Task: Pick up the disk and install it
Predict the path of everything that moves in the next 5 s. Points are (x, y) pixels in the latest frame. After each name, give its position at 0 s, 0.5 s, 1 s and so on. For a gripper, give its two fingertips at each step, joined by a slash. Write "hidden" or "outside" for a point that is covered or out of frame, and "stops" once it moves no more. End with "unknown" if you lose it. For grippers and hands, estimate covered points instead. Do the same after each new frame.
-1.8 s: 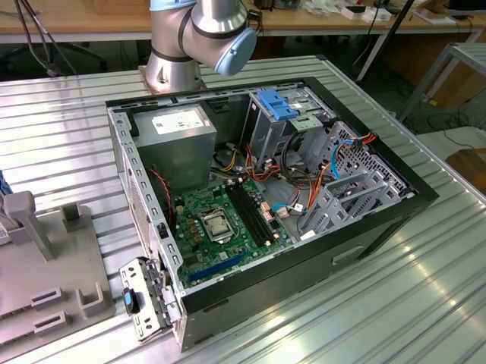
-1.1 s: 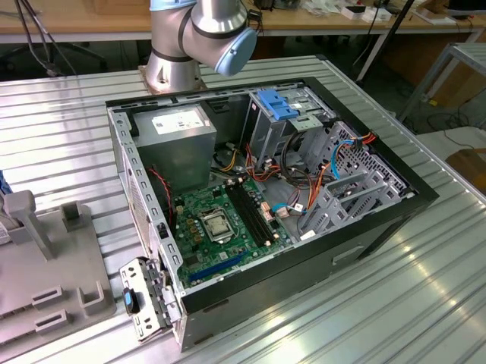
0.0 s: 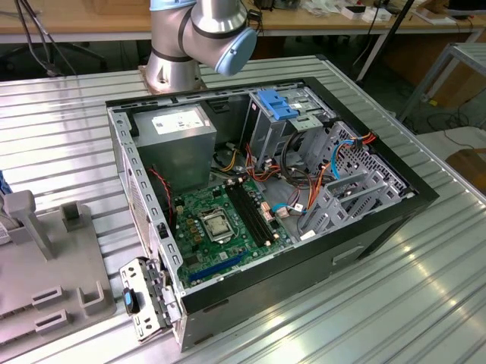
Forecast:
hard disk in blue caddy: (2, 209) (2, 208) (2, 206) (2, 204) (1, 199) (1, 196) stops

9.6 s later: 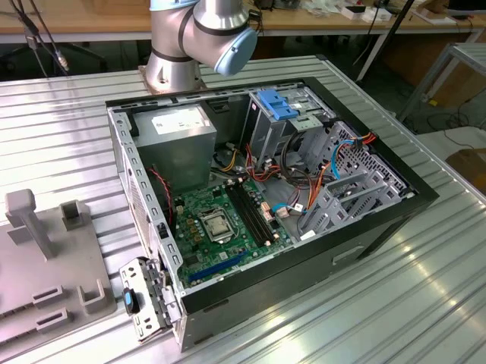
hard disk in blue caddy: hidden hidden hidden (0, 84) (2, 74) (4, 69) (14, 63) (37, 60) (63, 59) (96, 57) (126, 55)
gripper: outside outside outside outside outside outside outside (13, 9)/(17, 24) (53, 9)/(58, 23) (91, 8)/(97, 21) (117, 8)/(125, 20)

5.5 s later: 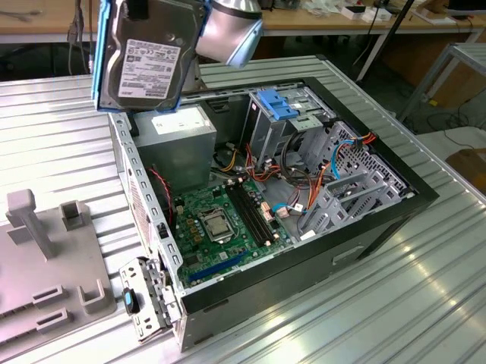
hard disk in blue caddy: (149, 53) (172, 51) (189, 52) (196, 56) (202, 60) (209, 64) (217, 68) (226, 70) (235, 72) (244, 73) (253, 74)
gripper: (140, 7)/(149, 20) (168, 7)/(177, 19) (183, 8)/(192, 20) (188, 11)/(198, 23) (194, 17)/(204, 30) (200, 23)/(210, 36) (215, 26)/(226, 38) (223, 31)/(234, 44) (232, 35)/(243, 48) (248, 38)/(260, 50) (256, 38)/(268, 51)

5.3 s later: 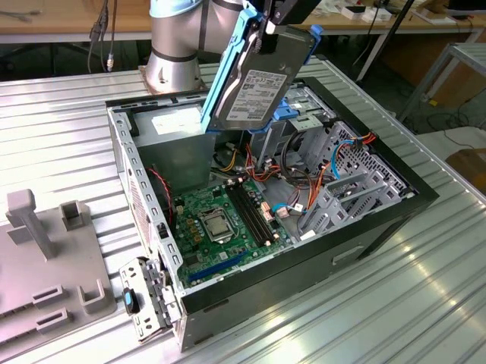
hard disk in blue caddy: (259, 75) (260, 75) (260, 76) (265, 77) (276, 79) (287, 81) (298, 83) (307, 92) (316, 100) (325, 108) (334, 117)
gripper: (256, 38)/(268, 51) (256, 38)/(268, 51) (256, 38)/(268, 51) (265, 40)/(277, 52) (282, 38)/(295, 50) (285, 40)/(298, 51) (294, 50)/(307, 62) (305, 58)/(319, 70) (310, 61)/(324, 74) (317, 70)/(332, 84) (326, 80)/(341, 94)

